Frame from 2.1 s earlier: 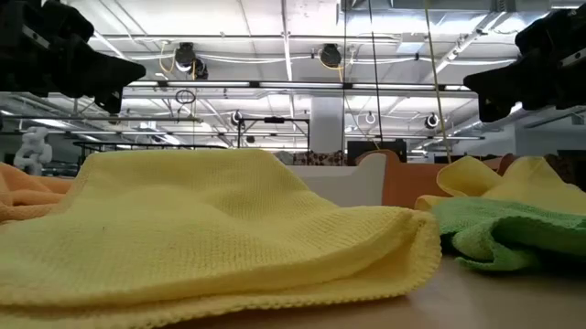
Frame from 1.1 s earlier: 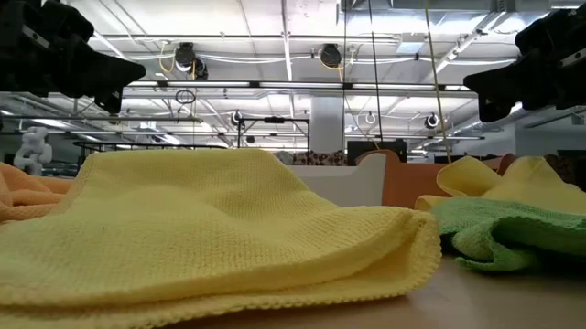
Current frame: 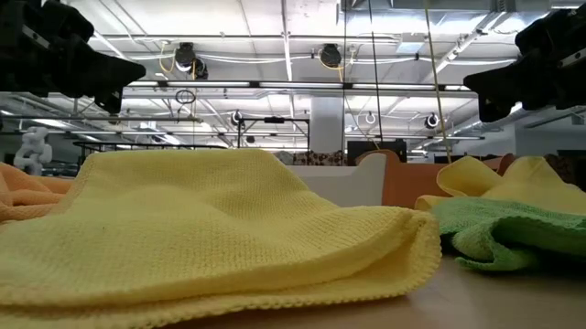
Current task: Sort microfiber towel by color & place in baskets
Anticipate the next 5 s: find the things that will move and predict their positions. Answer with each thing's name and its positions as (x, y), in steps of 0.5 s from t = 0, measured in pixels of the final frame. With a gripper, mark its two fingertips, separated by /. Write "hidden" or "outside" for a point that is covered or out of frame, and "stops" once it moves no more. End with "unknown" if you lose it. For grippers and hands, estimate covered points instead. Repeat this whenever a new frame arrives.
robot's left gripper: (143, 72)/(142, 71) (143, 72)/(142, 71) (143, 72)/(142, 71) (143, 72)/(142, 71) (143, 72)/(142, 71) (143, 72)/(142, 71) (143, 72)/(142, 71) (145, 73)/(143, 72) (148, 74)/(147, 73) (147, 44)/(146, 43) (162, 20)/(161, 18)
robot's right gripper: (464, 82)/(464, 82) (464, 83)/(464, 83) (464, 82)/(464, 82) (464, 82)/(464, 82) (466, 54)/(466, 54) (465, 8)/(465, 8) (435, 1)/(435, 1) (423, 8)/(423, 8) (417, 29)/(417, 29) (412, 51)/(412, 51) (406, 78)/(406, 78)

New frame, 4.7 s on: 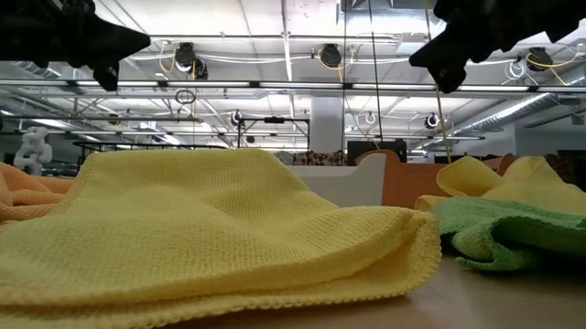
robot's left gripper: (151, 40)/(150, 39) (175, 6)/(174, 4) (209, 0)/outside (227, 34)/(227, 33) (236, 70)/(236, 70) (236, 70)/(236, 69) (239, 65)/(239, 65) (239, 66)/(239, 65) (241, 63)/(241, 61) (243, 57)/(243, 56) (244, 58)/(244, 57)
robot's right gripper: (409, 61)/(409, 61) (404, 86)/(404, 86) (411, 104)/(411, 104) (427, 123)/(427, 123) (440, 130)/(440, 130) (458, 137)/(458, 137) (469, 151)/(468, 155) (492, 163)/(494, 173) (517, 162)/(498, 175) (534, 189)/(510, 194) (523, 221)/(495, 215)

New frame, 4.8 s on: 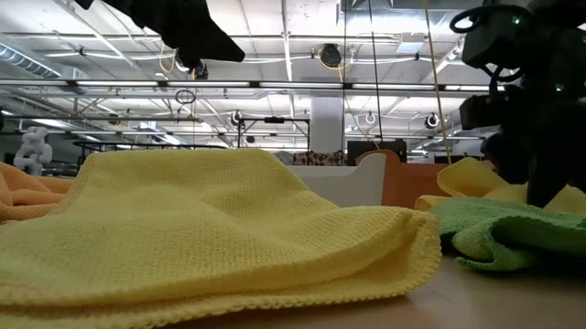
crumpled yellow towel: (512, 196) (506, 199) (494, 199) (491, 199) (487, 199) (478, 201) (470, 199) (462, 175) (432, 91) (410, 2) hidden
robot's left gripper: (244, 57)/(244, 56) (243, 59)/(243, 58) (243, 74)/(243, 73) (244, 90)/(244, 89) (244, 90)/(244, 89) (244, 90)/(243, 89) (242, 82)/(242, 81) (269, 32)/(269, 30) outside outside outside
robot's right gripper: (528, 211)/(501, 207) (519, 232)/(492, 223) (493, 234)/(478, 224) (491, 195)/(475, 186) (466, 197)/(454, 183) (464, 236)/(456, 221) (458, 231)/(458, 230) (442, 180)/(442, 180) (420, 87)/(420, 87) outside outside

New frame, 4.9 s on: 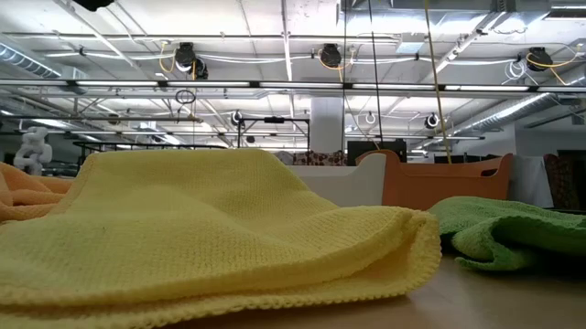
crumpled yellow towel: hidden hidden hidden hidden hidden (345, 0) (334, 0) (337, 2) (345, 2) (352, 6) (357, 12)

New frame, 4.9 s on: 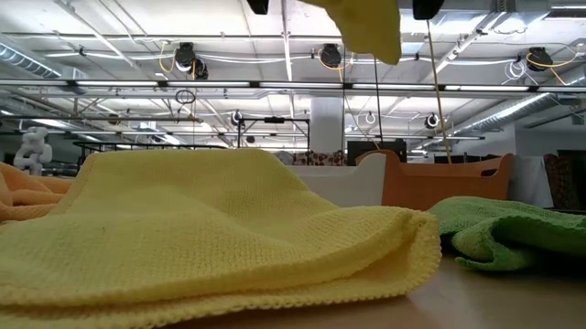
crumpled yellow towel: (357, 12) (356, 12) (352, 11) (343, 5) (346, 3) (343, 1) (326, 4) (313, 20) (302, 38) (309, 72) (309, 118)
robot's left gripper: outside outside outside outside (302, 14)/outside (246, 32)/(244, 13) (219, 54)/(222, 46) (206, 46)/(214, 47) (251, 38)/(255, 30) (248, 57)/(251, 53) (247, 55)/(251, 51)
robot's right gripper: outside outside outside outside outside outside outside (290, 20)/(290, 21) (285, 29)/(286, 30) (300, 70)/(301, 71) (296, 138)/(298, 138)

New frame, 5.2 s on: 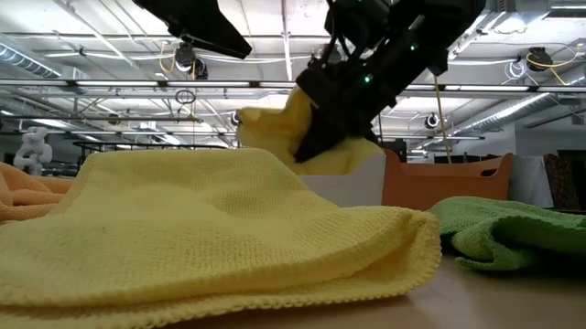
crumpled yellow towel: (307, 141) (305, 149) (307, 158) (306, 161) hidden (318, 176) (319, 179) (320, 182) hidden hidden hidden
robot's left gripper: (247, 55)/(251, 51) (245, 57)/(248, 53) (245, 56)/(247, 51) (242, 54)/(241, 48) (238, 44)/(234, 37) (238, 44)/(234, 35) (239, 43)/(235, 34) stops
robot's right gripper: (296, 159)/(299, 160) (294, 162)/(306, 167) (306, 138)/(320, 146) (296, 176)/(296, 176) (291, 196)/(293, 197) (321, 149)/(322, 150) (342, 203)/(342, 203) (339, 184)/(339, 184) (329, 130)/(333, 134) (291, 174)/(308, 178) (224, 240)/(261, 237)

